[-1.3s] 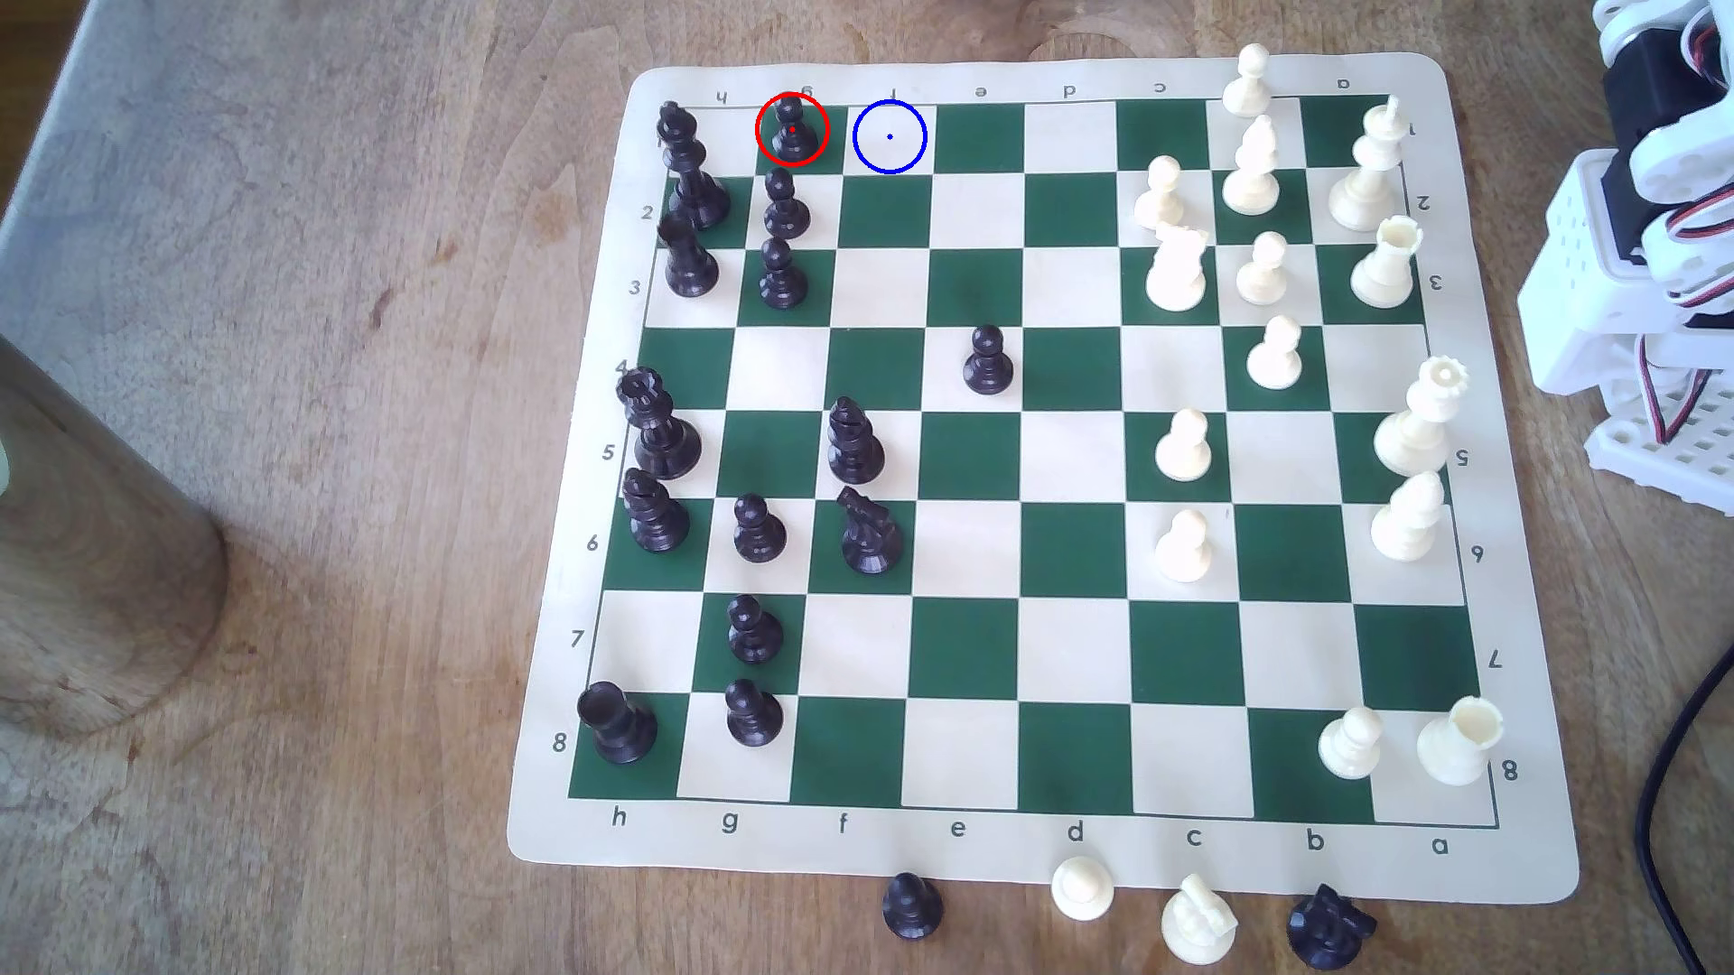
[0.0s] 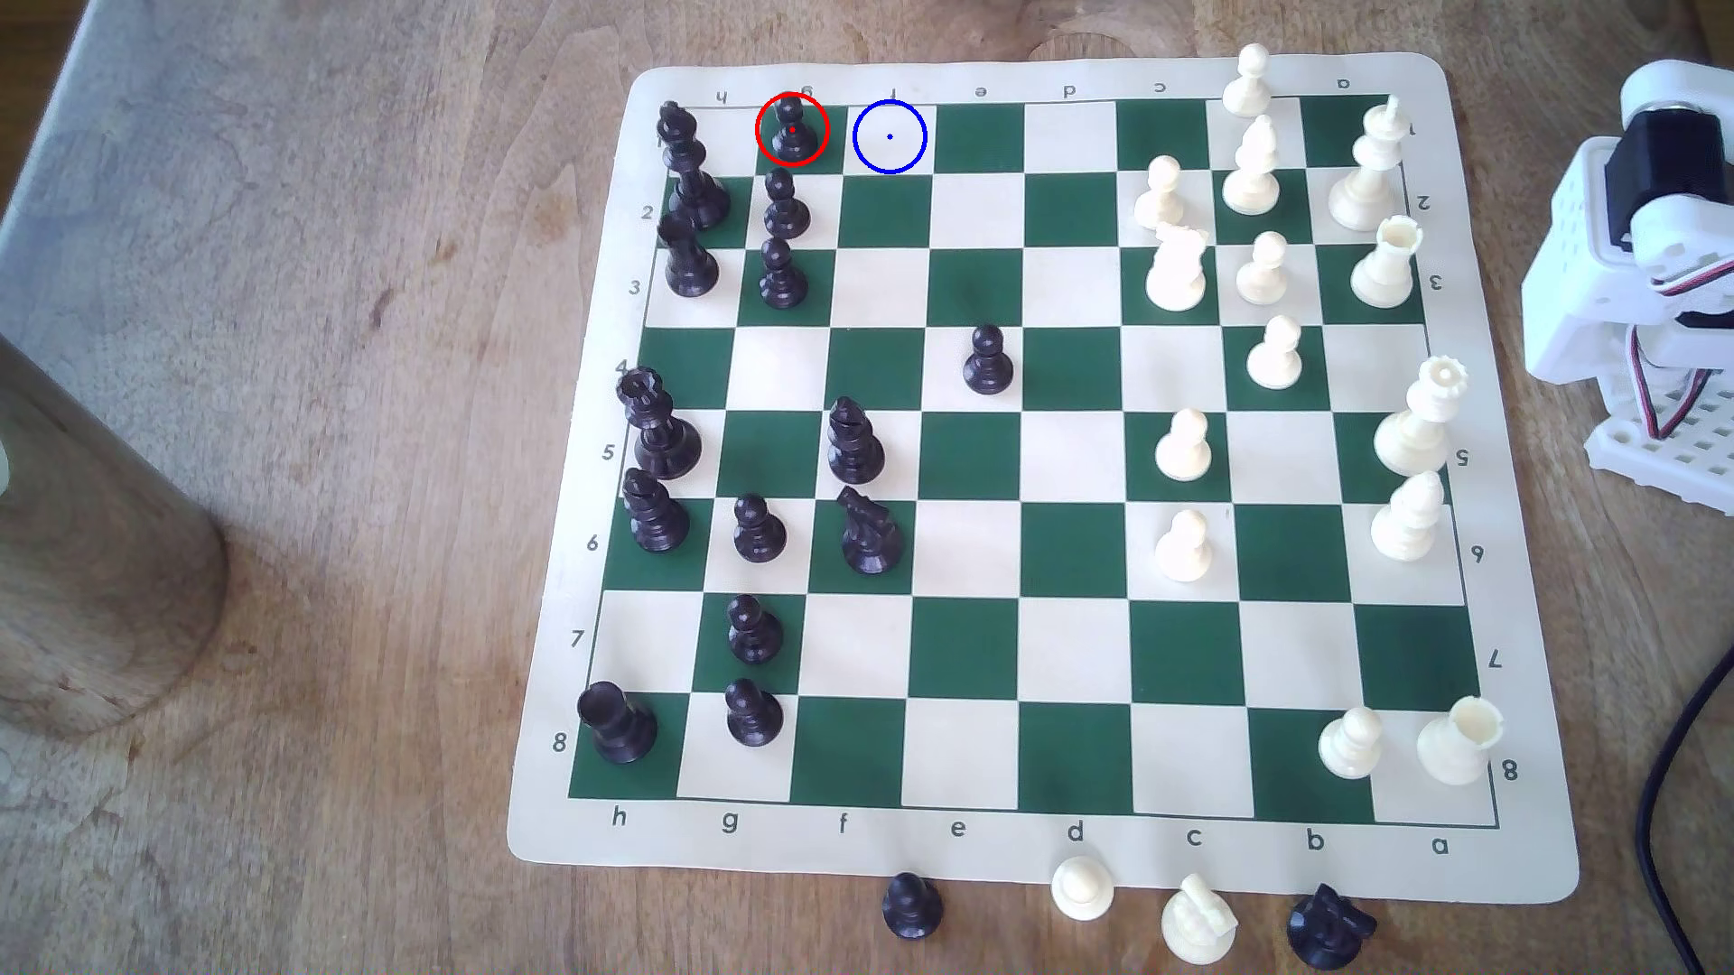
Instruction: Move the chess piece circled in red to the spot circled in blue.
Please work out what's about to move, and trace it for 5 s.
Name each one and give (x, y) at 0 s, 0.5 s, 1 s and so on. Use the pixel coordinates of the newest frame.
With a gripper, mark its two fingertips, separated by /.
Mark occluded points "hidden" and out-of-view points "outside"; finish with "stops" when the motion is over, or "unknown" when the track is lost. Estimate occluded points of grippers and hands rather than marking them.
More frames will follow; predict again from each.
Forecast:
black pawn: (791, 130) (791, 130) (791, 130) (791, 130) (791, 130) (791, 130) (791, 130) (799, 125) (791, 130) (821, 108) (878, 122)
gripper: outside (1176, 95)/(1176, 95) (944, 59)/(945, 59) (812, 122)/(833, 103) (767, 110)/(800, 85) (763, 110)/(797, 86) (772, 130)/(807, 106) (764, 125)/(771, 120) (754, 136)/(759, 132) (782, 104)/(787, 100) (834, 121)/(840, 117)

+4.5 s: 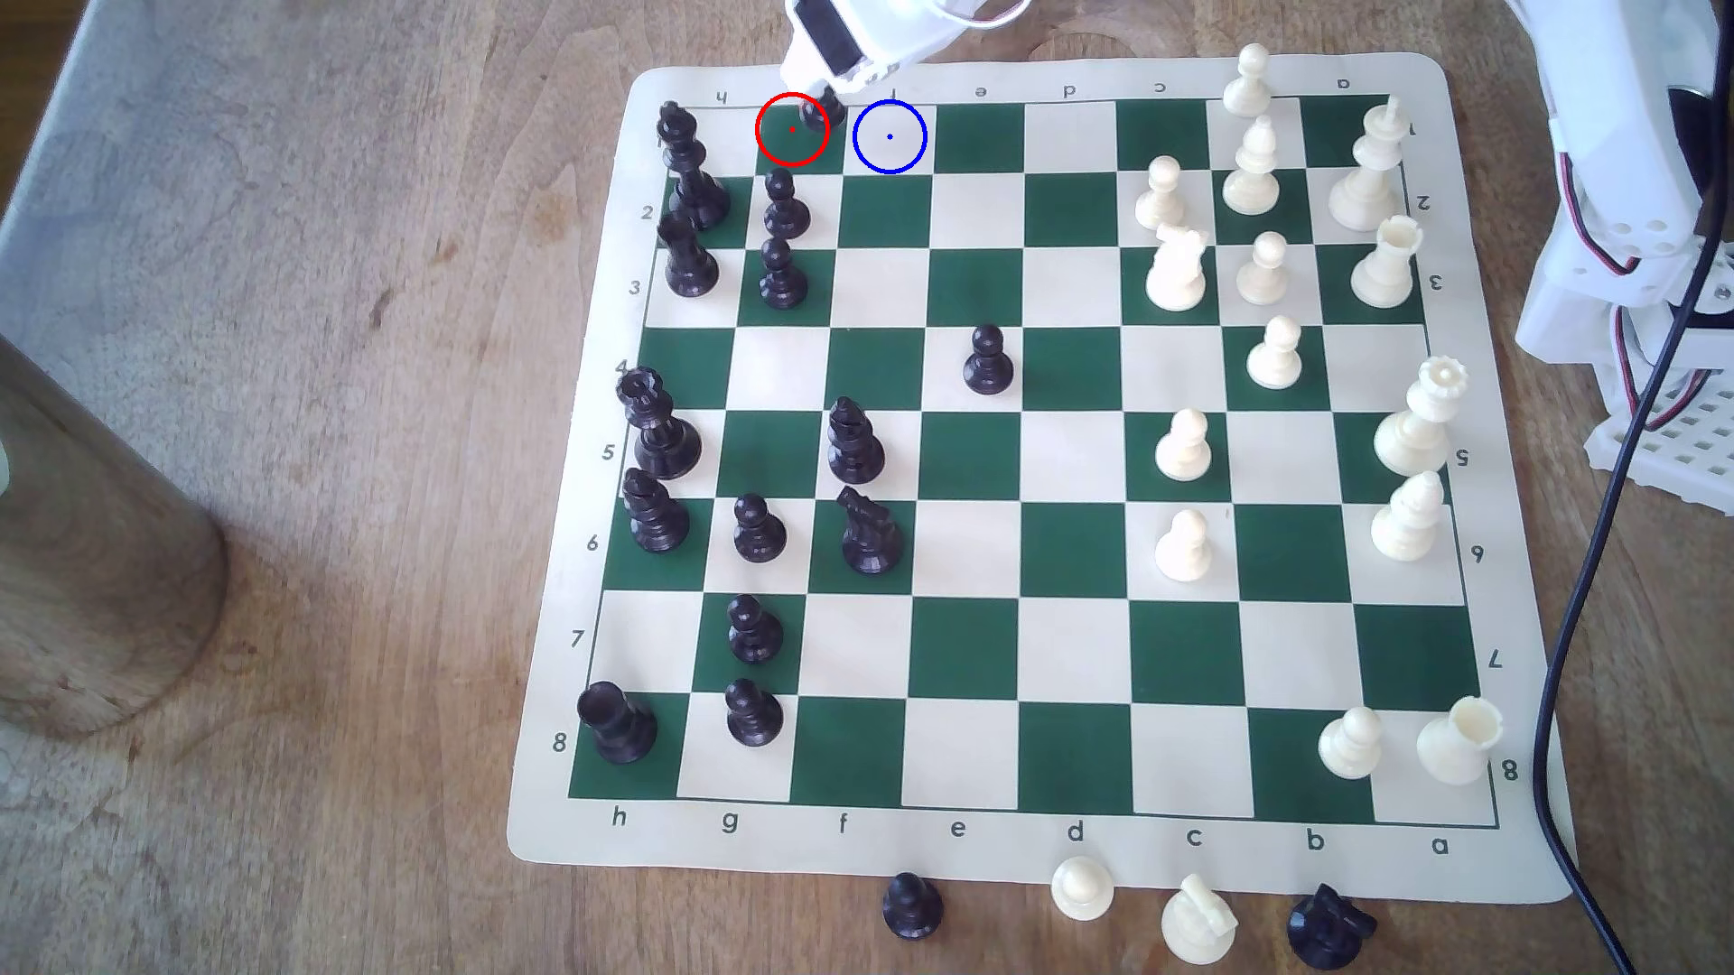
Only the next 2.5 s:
black pawn: (821, 108) (878, 122) (883, 97) (892, 116) (898, 126) (900, 127)
gripper: (782, 104)/(787, 100) (834, 121)/(840, 117) (837, 95)/(842, 91) (848, 117)/(854, 112) (854, 132)/(883, 106) (901, 107)/(946, 68)

